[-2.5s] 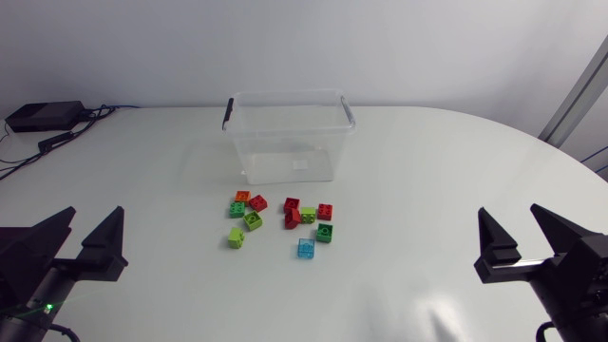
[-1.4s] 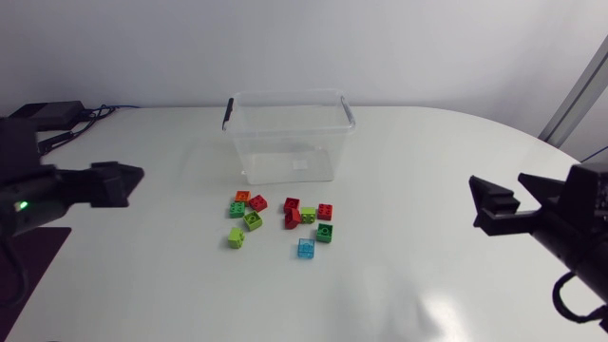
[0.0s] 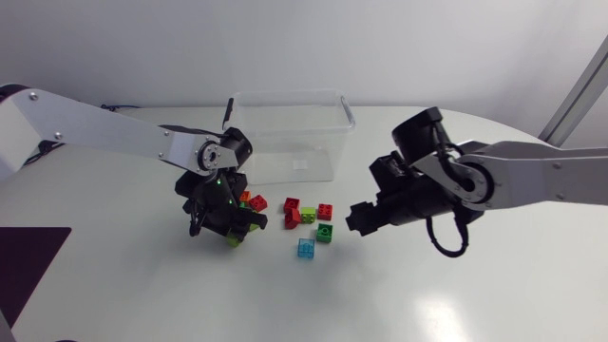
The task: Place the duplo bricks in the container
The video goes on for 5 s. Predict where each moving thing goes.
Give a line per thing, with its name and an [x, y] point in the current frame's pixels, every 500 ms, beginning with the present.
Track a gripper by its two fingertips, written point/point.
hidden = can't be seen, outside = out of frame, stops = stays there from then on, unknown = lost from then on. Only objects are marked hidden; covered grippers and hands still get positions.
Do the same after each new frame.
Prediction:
lime green duplo brick: [234, 238] [224, 181] [236, 90] [267, 153] [278, 174] stops
dark green duplo brick: [324, 233] [324, 233] [325, 233] [339, 215] [338, 134] [329, 103] [306, 156] stops
lime green duplo brick: [253, 220] [253, 220] [253, 220] [253, 220] [253, 220] [253, 220] [253, 220] hidden [252, 211] [251, 158] [253, 112]
robot's left gripper: [229, 242]/[242, 246] [223, 187]/[233, 189] [237, 93]/[247, 93] [256, 111]/[274, 112] [218, 104]/[256, 107] [208, 191]/[243, 203] [229, 215]/[257, 230] [237, 220]/[263, 235] [253, 226]/[270, 236] [255, 190]/[266, 196] [244, 114]/[257, 117]
robot's right gripper: [349, 225]/[369, 218] [322, 233]/[349, 224] [316, 237]/[340, 228] [329, 227]/[345, 220] [328, 136]/[346, 132] [321, 105]/[338, 103] [319, 101]/[353, 97] [362, 136]/[401, 129] [365, 172]/[402, 164] [324, 225]/[353, 208] [317, 220]/[339, 202]

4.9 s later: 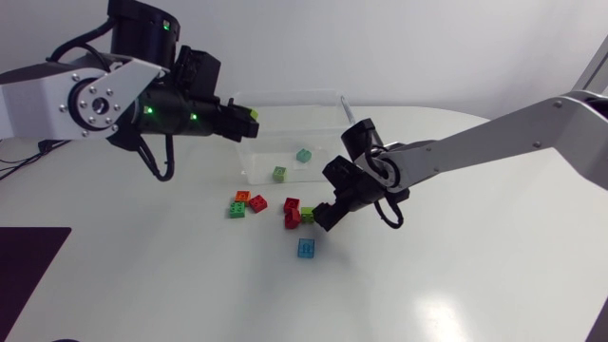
lime green duplo brick: [250, 115] [267, 101] [262, 142] [261, 153] stops
red duplo brick: hidden [324, 210] [328, 141] [317, 107] [314, 161] [320, 168] hidden hidden [320, 168] stops
green duplo brick: [237, 209] [237, 209] [237, 209] [237, 209] [237, 209] [237, 209] hidden hidden [248, 88] [269, 132] [283, 162]
translucent blue duplo brick: [306, 248] [306, 248] [306, 248] [306, 248] [306, 248] [306, 248] [306, 248] [306, 248] [309, 238] [315, 166] [319, 131]
robot's left gripper: [243, 126]/[255, 131] [261, 112]/[273, 115] [240, 119]/[273, 125] [193, 170]/[229, 175] [220, 218]/[252, 223] [228, 216]/[247, 218] [235, 202]/[247, 204] [217, 114]/[231, 116] [240, 103]/[253, 105] [238, 109]/[269, 113] [203, 117]/[244, 122]
robot's right gripper: [315, 221]/[339, 202] [324, 218]/[333, 211] [332, 158]/[342, 150] [314, 105]/[325, 100] [307, 116]/[335, 106] [315, 169]/[348, 149] [305, 257]/[328, 228] [296, 257]/[313, 232] [310, 255]/[316, 244] [324, 179]/[333, 169] [314, 101]/[326, 95]

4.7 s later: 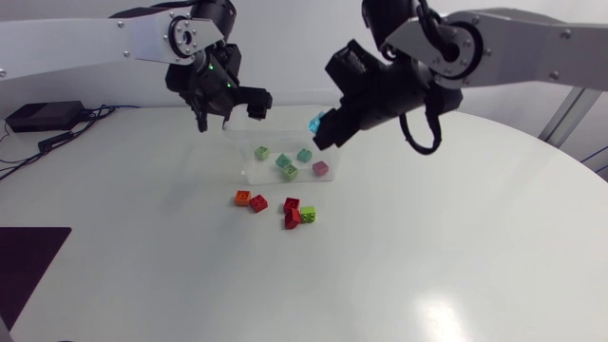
dark green duplo brick: [303, 155] [298, 154] [293, 153] stops
translucent blue duplo brick: [317, 123] [321, 136] [324, 149] [326, 159] [325, 157] [325, 157] [325, 157] hidden [325, 157] stops
orange duplo brick: [242, 198] [242, 198] [242, 198] [242, 198] [242, 198] [240, 199] [223, 174] [253, 56] [274, 96] [267, 74] [302, 147]
robot's left gripper: [227, 118]/[262, 123] [183, 144]/[224, 149] [196, 186]/[232, 190] [223, 184]/[254, 188] [229, 189]/[252, 193] [233, 200]/[245, 202] [215, 176]/[226, 177] [236, 62]/[263, 62] [245, 98]/[280, 100] [243, 90]/[276, 78] [247, 86]/[278, 70]
robot's right gripper: [320, 138]/[331, 129] [314, 100]/[325, 95] [306, 109]/[334, 100] [329, 138]/[364, 124] [337, 188]/[370, 170] [319, 211]/[350, 191] [309, 213]/[339, 192] [301, 210]/[332, 188] [314, 195]/[347, 174] [297, 89]/[330, 92] [291, 69]/[320, 80]

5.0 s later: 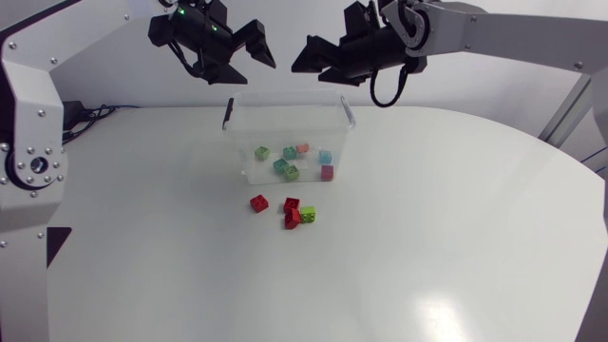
lime green duplo brick: [308, 215] [308, 215] [308, 215] [308, 214] [309, 214] [310, 169] [310, 123] [316, 99] [301, 138] [293, 161] [293, 161]
red duplo brick: [258, 203] [258, 203] [258, 203] [258, 203] [258, 203] hidden hidden hidden [275, 208] stops
robot's left gripper: [247, 86]/[278, 70] [213, 92]/[255, 92] [188, 150]/[230, 157] [185, 179]/[225, 188] [183, 179]/[223, 188] [203, 195]/[239, 208] [238, 196]/[266, 212] [256, 210]/[277, 227] [261, 201]/[267, 206] [259, 215]/[273, 226] [262, 207]/[280, 219]
robot's right gripper: [291, 69]/[320, 80] [301, 130]/[338, 124] [308, 209]/[340, 193] [293, 216]/[322, 199] [304, 216]/[316, 209] [317, 170]/[331, 164] [308, 122]/[324, 118] [313, 94]/[328, 92] [304, 110]/[334, 105] [321, 121]/[359, 114] [335, 153]/[372, 145]

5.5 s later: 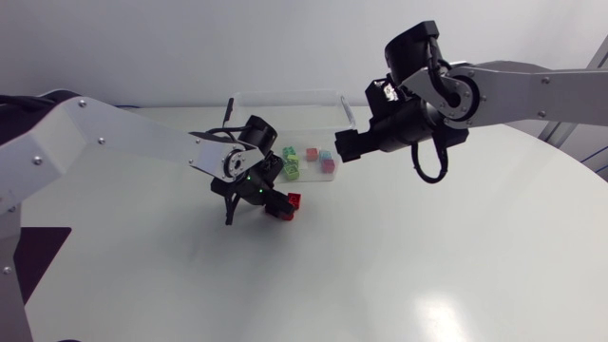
red duplo brick: [273, 208] [260, 208] [243, 117] [253, 116] [265, 159] [268, 158] [269, 158] [269, 158] hidden hidden hidden
red duplo brick: [286, 212] [287, 211] [288, 211] [287, 212] [287, 212] [284, 213] [300, 166] [320, 106] [318, 96] [296, 89] [217, 89]
robot's left gripper: [264, 205]/[280, 215] [258, 208]/[268, 213] [227, 120]/[240, 124] [245, 105]/[256, 108] [239, 114]/[267, 118] [215, 94]/[252, 99] [197, 97]/[239, 103] [239, 168]/[273, 184] [267, 201]/[294, 219] [279, 194]/[305, 210] [278, 195]/[302, 209]
robot's right gripper: [339, 153]/[376, 145] [324, 190]/[360, 175] [295, 216]/[327, 198] [278, 212]/[309, 195] [278, 220]/[306, 204] [281, 216]/[294, 209] [296, 204]/[309, 197] [314, 106]/[330, 103] [308, 95]/[322, 93] [312, 85]/[326, 83] [320, 87]/[329, 86]

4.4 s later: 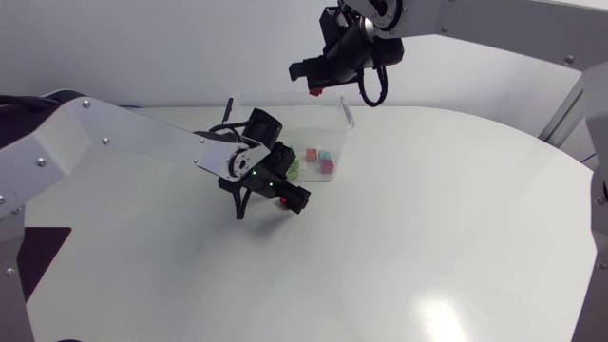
red duplo brick: hidden hidden hidden hidden hidden [269, 158] [269, 158] [264, 175] stops
red duplo brick: [315, 88] [217, 89] hidden hidden hidden [84, 141] [84, 141] [84, 141] hidden [84, 141] [84, 141]
red duplo brick: [289, 200] [289, 200] [289, 200] [285, 206] [282, 211] [275, 113] [265, 149] [277, 155] stops
robot's left gripper: [279, 193]/[305, 210] [278, 194]/[302, 208] [278, 196]/[301, 211] [279, 204]/[300, 219] [284, 210]/[293, 216] [264, 123]/[276, 128] [249, 116]/[274, 125] [176, 78]/[220, 87] [63, 116]/[123, 127] [25, 162]/[93, 172] [56, 194]/[116, 200]
robot's right gripper: [311, 89]/[325, 87] [320, 87]/[329, 86] [320, 89]/[329, 88] [326, 101]/[335, 100] [334, 119]/[363, 115] [355, 155]/[394, 148] [368, 176]/[408, 165] [424, 154]/[471, 144] [480, 162]/[537, 152] [495, 186]/[556, 177] [489, 202]/[548, 199]

